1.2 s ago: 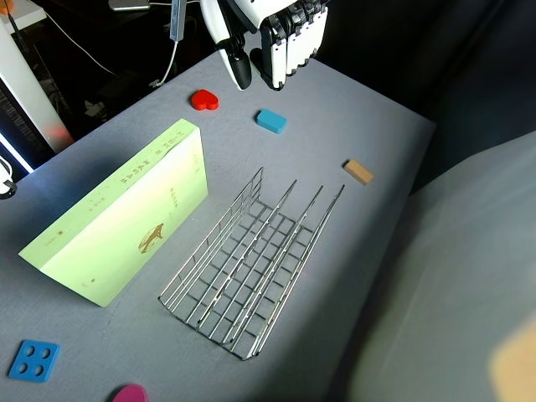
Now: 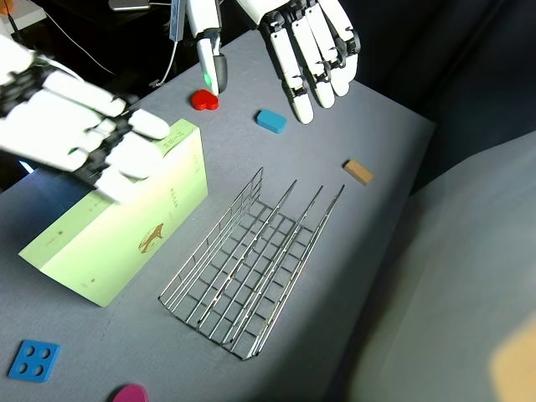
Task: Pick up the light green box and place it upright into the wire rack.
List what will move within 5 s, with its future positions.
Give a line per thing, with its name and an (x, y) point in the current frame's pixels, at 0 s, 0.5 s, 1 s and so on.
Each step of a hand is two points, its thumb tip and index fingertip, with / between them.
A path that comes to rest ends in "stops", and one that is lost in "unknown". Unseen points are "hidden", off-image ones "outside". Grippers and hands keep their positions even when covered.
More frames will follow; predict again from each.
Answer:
light green box: (124, 213) (124, 213) (124, 213) (124, 213) (124, 213) (124, 213) (112, 210) (131, 203) (149, 196) (179, 188) (208, 185)
left robot hand: (63, 134)/(167, 131) (88, 141)/(190, 142) (109, 148)/(208, 153) (111, 156)/(208, 167) (113, 163)/(208, 180) (119, 173)/(177, 186) (124, 176)/(166, 186) (130, 150)/(192, 163) (136, 124)/(219, 139) (160, 121)/(246, 130) (190, 134)/(268, 133)
right robot hand: (216, 93)/(306, 121) (226, 88)/(312, 114) (234, 84)/(317, 107) (236, 82)/(317, 105) (238, 81)/(318, 103) (238, 81)/(318, 103) (239, 81)/(318, 103) (239, 81)/(317, 102) stops

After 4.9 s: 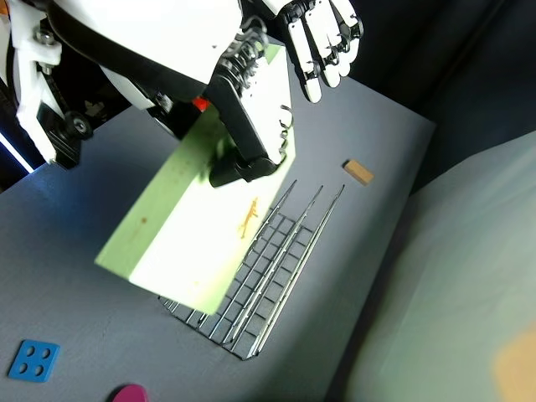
light green box: (209, 182) (206, 199) (204, 200) (196, 191) (209, 201) (219, 210) (230, 223) (234, 229) (234, 229) (229, 230) (229, 230)
left robot hand: (189, 131)/(268, 130) (192, 147)/(270, 146) (192, 148)/(271, 148) (180, 139)/(263, 137) (194, 157)/(270, 156) (207, 174)/(273, 174) (222, 192)/(279, 194) (228, 200)/(281, 199) (221, 203)/(293, 203) (201, 194)/(303, 209) (124, 202)/(216, 207)
right robot hand: (239, 80)/(314, 101) (240, 80)/(314, 100) (240, 80)/(314, 100) (240, 80)/(312, 100) (240, 80)/(312, 100) (240, 79)/(310, 100) (240, 79)/(310, 100) (240, 79)/(310, 100) (210, 92)/(283, 118) (212, 92)/(286, 117) (208, 93)/(277, 116)

